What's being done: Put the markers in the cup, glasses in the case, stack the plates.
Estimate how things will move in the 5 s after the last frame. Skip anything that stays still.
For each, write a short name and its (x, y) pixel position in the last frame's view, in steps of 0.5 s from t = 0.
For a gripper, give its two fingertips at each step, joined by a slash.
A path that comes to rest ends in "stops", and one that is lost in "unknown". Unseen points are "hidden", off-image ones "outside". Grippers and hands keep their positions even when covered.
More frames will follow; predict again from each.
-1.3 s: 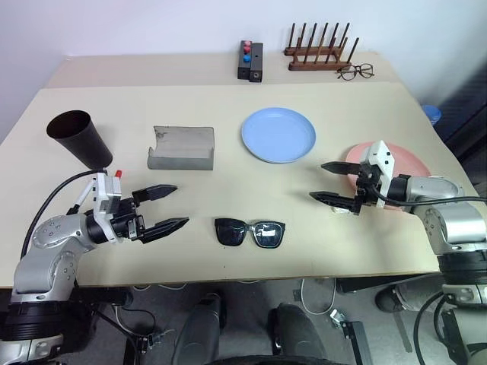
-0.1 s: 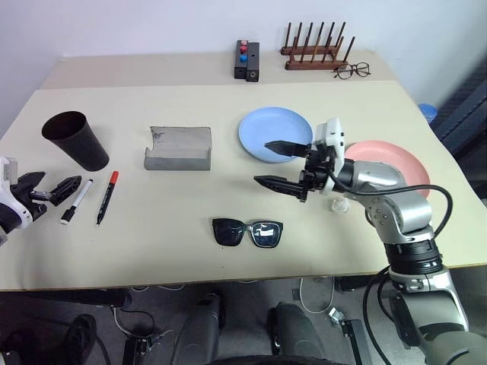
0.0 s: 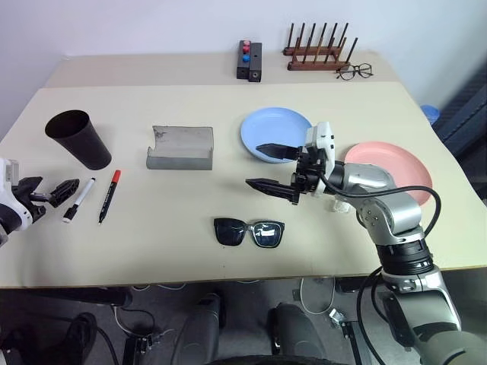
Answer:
white marker with black cap: (78, 201) (78, 201) (78, 201) (80, 205) (54, 117) (24, 59) (38, 81) (51, 102) (56, 107) hidden hidden
left gripper: (43, 178)/(79, 180) (56, 186)/(82, 187) (69, 193)/(85, 194) (79, 204)/(85, 205) (51, 118)/(59, 120) (21, 60)/(30, 60) (35, 82)/(43, 82) (48, 102)/(56, 101) (49, 107)/(65, 106) (52, 103)/(82, 106) (79, 111)/(107, 120)
right gripper: (256, 148)/(245, 181) (255, 151)/(244, 184) (255, 154)/(243, 187) (253, 157)/(241, 192) (253, 156)/(241, 190) (253, 156)/(241, 189) (253, 155)/(241, 189) (253, 155)/(242, 189) (254, 155)/(243, 189) (256, 156)/(244, 190) (262, 153)/(250, 187)

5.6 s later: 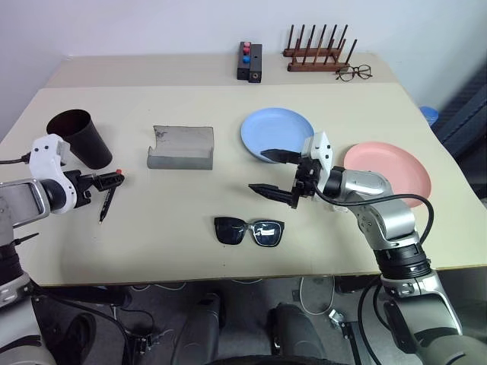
black marker with red cap: (109, 196) (109, 196) (112, 195) (84, 144) (56, 92) (46, 76) (46, 93) (46, 108) (71, 139) (77, 147) (77, 147)
left gripper: (118, 173)/(125, 179) (116, 176)/(125, 181) (118, 179)/(124, 182) (83, 127)/(90, 130) (48, 76)/(56, 77) (32, 60)/(41, 60) (34, 79)/(42, 79) (35, 95)/(43, 95) (49, 75)/(77, 80) (158, 120)/(177, 137) (190, 153)/(199, 167)
right gripper: (260, 153)/(248, 186) (259, 158)/(248, 191) (259, 160)/(247, 193) (259, 160)/(247, 192) (259, 159)/(247, 191) (260, 158)/(248, 191) (260, 158)/(248, 191) (260, 158)/(248, 191) (261, 158)/(249, 191) (298, 138)/(282, 167) (303, 138)/(286, 165)

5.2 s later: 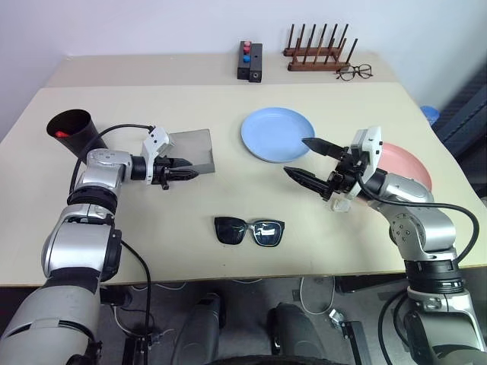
grey glasses case: (182, 154) (166, 178) (145, 224) (151, 233) stops
black sunglasses: (249, 232) (249, 232) (249, 232) (249, 232) (249, 232) (249, 232) (249, 233) (250, 234) (252, 232) (225, 210) (184, 210)
left gripper: (193, 163)/(199, 173) (181, 182)/(185, 188) (168, 221)/(170, 228) (179, 216)/(179, 223) (193, 186)/(194, 203) (225, 191)/(225, 222) (253, 216)/(249, 243) (256, 226)/(253, 240) (255, 225)/(254, 232) (228, 202)/(230, 209) (187, 202)/(190, 208)
right gripper: (301, 140)/(284, 167) (295, 144)/(277, 173) (290, 146)/(273, 175) (287, 148)/(272, 177) (284, 151)/(270, 182) (287, 155)/(274, 187) (298, 156)/(283, 186) (298, 155)/(283, 186) (298, 156)/(282, 186) (297, 155)/(281, 185) (294, 154)/(278, 184)

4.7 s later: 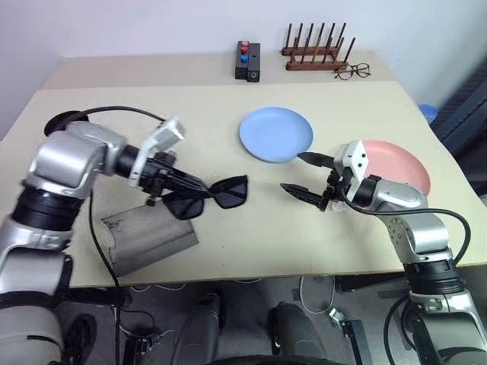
black sunglasses: (206, 198) (169, 218) (151, 233) (154, 246) (154, 240) (153, 234) (153, 234) (153, 234) (154, 235) (156, 236) (156, 239)
left gripper: (209, 189)/(212, 196) (173, 210)/(175, 216) (155, 227)/(157, 232) (160, 241)/(161, 246) (164, 224)/(163, 238) (167, 206)/(166, 230) (159, 177)/(162, 194) (146, 171)/(149, 175) (148, 204)/(151, 208) (152, 217)/(153, 222) (155, 213)/(156, 217)
right gripper: (297, 154)/(280, 184) (292, 154)/(277, 185) (288, 152)/(275, 183) (290, 152)/(275, 183) (290, 152)/(275, 183) (289, 153)/(275, 183) (288, 152)/(273, 183) (287, 152)/(272, 182) (287, 152)/(272, 182) (286, 154)/(273, 186) (283, 162)/(274, 196)

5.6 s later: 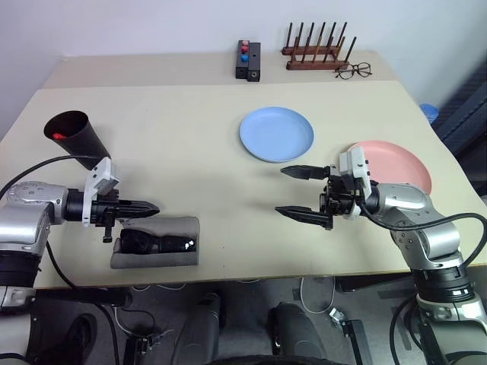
pink plate: (387, 174) (387, 174) (387, 174) (387, 174) (388, 172) (389, 164) (354, 129) (303, 128) (282, 132) stops
left gripper: (158, 208)/(160, 211) (156, 218)/(157, 222) (152, 229)/(154, 233) (162, 203)/(164, 210) (189, 157)/(192, 182) (192, 166)/(194, 195) (172, 153)/(183, 181) (161, 155)/(178, 181) (172, 163)/(185, 192) (196, 179)/(203, 215) (196, 182)/(202, 218)
right gripper: (280, 170)/(275, 208) (280, 169)/(273, 206) (280, 168)/(273, 204) (295, 161)/(284, 194) (349, 150)/(330, 170) (361, 170)/(354, 176) (331, 141)/(325, 145) (286, 138)/(279, 148) (300, 133)/(283, 156) (331, 180)/(320, 207) (340, 193)/(334, 199)

